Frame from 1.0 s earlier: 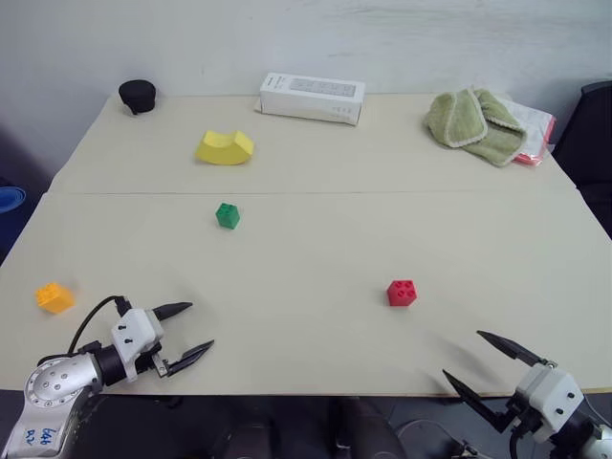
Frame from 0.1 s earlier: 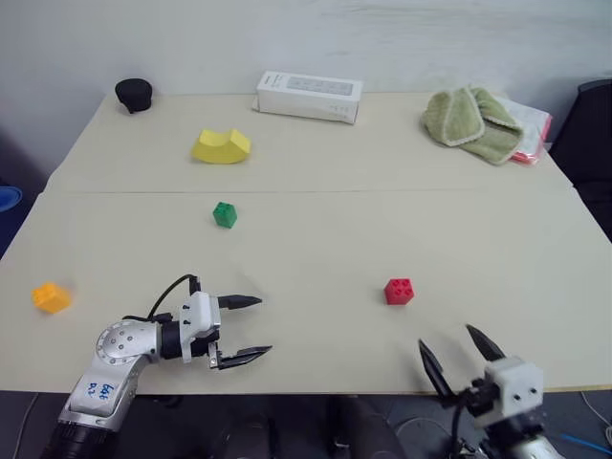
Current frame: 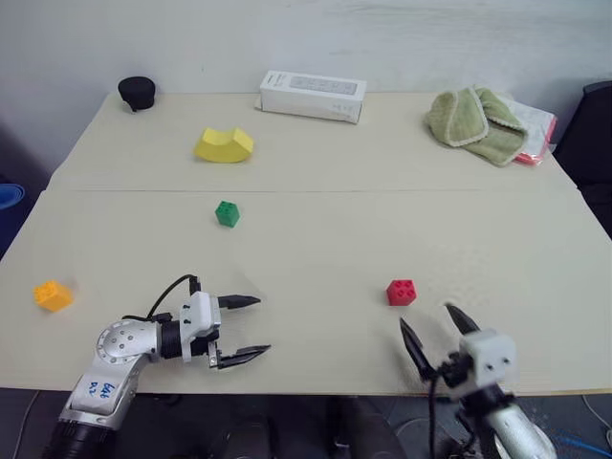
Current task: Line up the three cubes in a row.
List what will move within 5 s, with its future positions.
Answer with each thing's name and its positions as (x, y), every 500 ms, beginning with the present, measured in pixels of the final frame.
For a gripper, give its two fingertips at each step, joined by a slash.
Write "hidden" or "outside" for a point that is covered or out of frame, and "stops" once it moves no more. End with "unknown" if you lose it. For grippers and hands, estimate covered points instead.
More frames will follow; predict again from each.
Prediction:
red toy brick: (401, 293) (390, 297) (383, 318) stops
green toy brick: (226, 214) (226, 214) (226, 214) (226, 214) (227, 214) (231, 211) (232, 211) (242, 218) (269, 252) (297, 286) (320, 309)
orange toy brick: (52, 296) (52, 296) (52, 296) (52, 296) (53, 295) (56, 289) (56, 289) (57, 288) (60, 287) stops
left gripper: (260, 300)/(271, 345) (257, 298)/(270, 343) (255, 296)/(269, 340) (246, 300)/(262, 342) (204, 294)/(229, 326) (137, 273)/(179, 281) (209, 211)/(246, 217) (232, 214)/(261, 219) (269, 247)/(287, 258) (307, 280)/(313, 298) (332, 300)/(332, 324)
right gripper: (446, 304)/(400, 317) (413, 296)/(381, 311) (381, 306)/(369, 329) (371, 299)/(370, 333) (389, 282)/(388, 331) (446, 261)/(417, 303) (442, 238)/(405, 276) (434, 248)/(399, 285) (440, 269)/(407, 308) (446, 290)/(416, 331) (448, 301)/(419, 344)

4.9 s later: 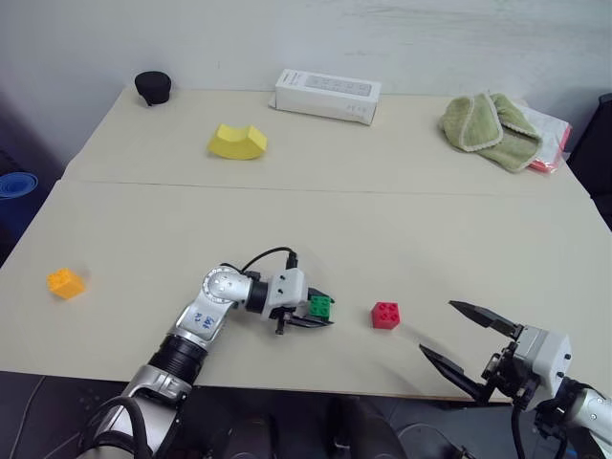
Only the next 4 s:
orange toy brick: (65, 284) (60, 287) (57, 288) (57, 288) (57, 288) (57, 288) (90, 260) (218, 293) (258, 308)
left gripper: (335, 301)/(334, 323) (322, 294)/(325, 326) (244, 294)/(255, 326) (68, 326)/(110, 318) (17, 312)/(68, 289) (33, 289)/(77, 278) (74, 261)/(109, 252) (222, 285)/(228, 304) (265, 297)/(264, 322)
right gripper: (448, 301)/(419, 344) (446, 300)/(418, 342) (443, 290)/(417, 335) (418, 269)/(397, 318) (404, 266)/(386, 317) (399, 268)/(381, 317) (402, 279)/(382, 326) (422, 285)/(399, 331) (436, 291)/(408, 336)

